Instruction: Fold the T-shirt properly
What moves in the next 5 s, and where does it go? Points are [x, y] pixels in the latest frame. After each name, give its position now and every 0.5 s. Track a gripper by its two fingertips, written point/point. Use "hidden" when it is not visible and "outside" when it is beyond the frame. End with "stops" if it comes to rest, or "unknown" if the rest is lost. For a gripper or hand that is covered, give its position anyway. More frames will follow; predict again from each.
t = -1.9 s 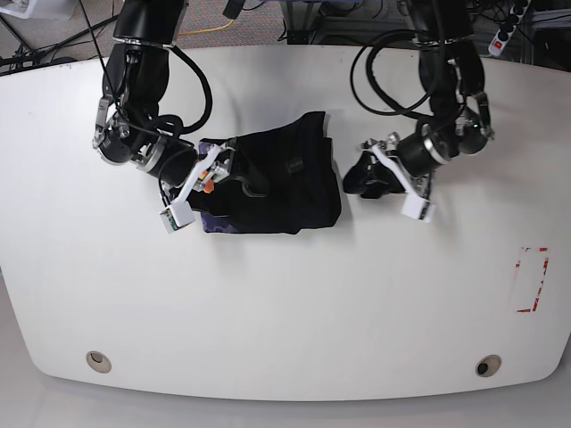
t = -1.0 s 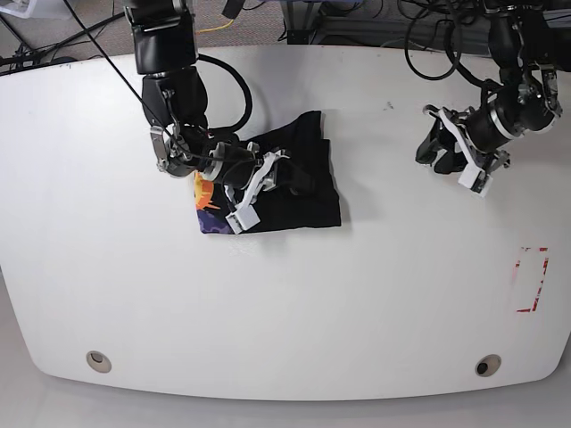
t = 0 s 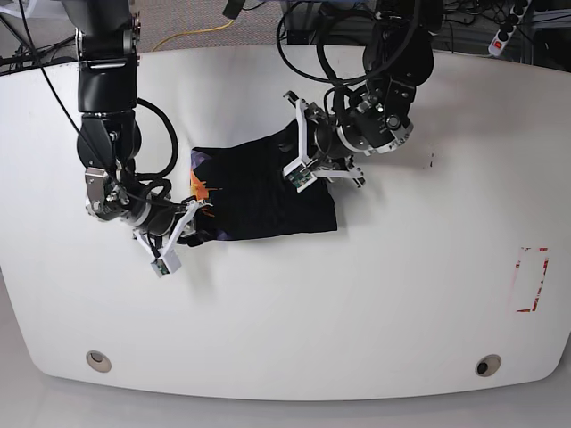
black T-shirt with colorful print: [267, 186] [276, 185] [288, 183] [302, 180] [313, 180] [322, 181] [328, 191] [330, 194] [330, 194] [345, 202] [371, 216]
robot's left gripper: [298, 171]/[284, 156] [325, 177]/[313, 162] [367, 220]/[356, 206] [370, 243]/[358, 229] [378, 250]/[363, 235] [331, 174]/[316, 160] [341, 167]/[328, 153] [364, 212]/[348, 199] [356, 230]/[318, 224] [333, 223]/[298, 221] [338, 225]/[304, 218]
robot's right gripper: [211, 239]/[200, 242] [221, 211]/[210, 216] [225, 182]/[215, 189] [262, 160]/[251, 168] [236, 173]/[223, 182] [228, 171]/[216, 179] stops

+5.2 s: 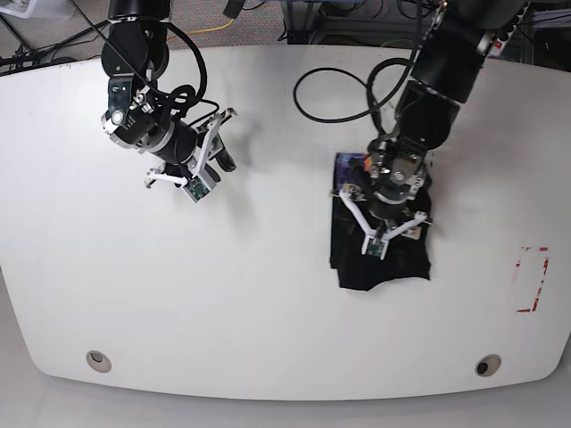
black T-shirt with colorful print: [381, 221] [478, 187] [507, 175] [536, 163] [553, 156] stops
robot's left gripper: [383, 226]/[350, 217] [490, 195]/[460, 187] [557, 171]/[530, 166] outside/[549, 189] [519, 223]/[484, 210] [457, 173]/[419, 168] [438, 65]/[400, 57] outside outside outside [421, 6]/[394, 5]
robot's right gripper: [229, 170]/[216, 178] [229, 170]/[217, 178] [230, 169]/[218, 178] [229, 170]/[217, 178] [198, 190]/[186, 196] [156, 164]/[143, 166] [137, 79]/[125, 80] outside outside [217, 1]/[207, 0] [212, 17]/[201, 17]

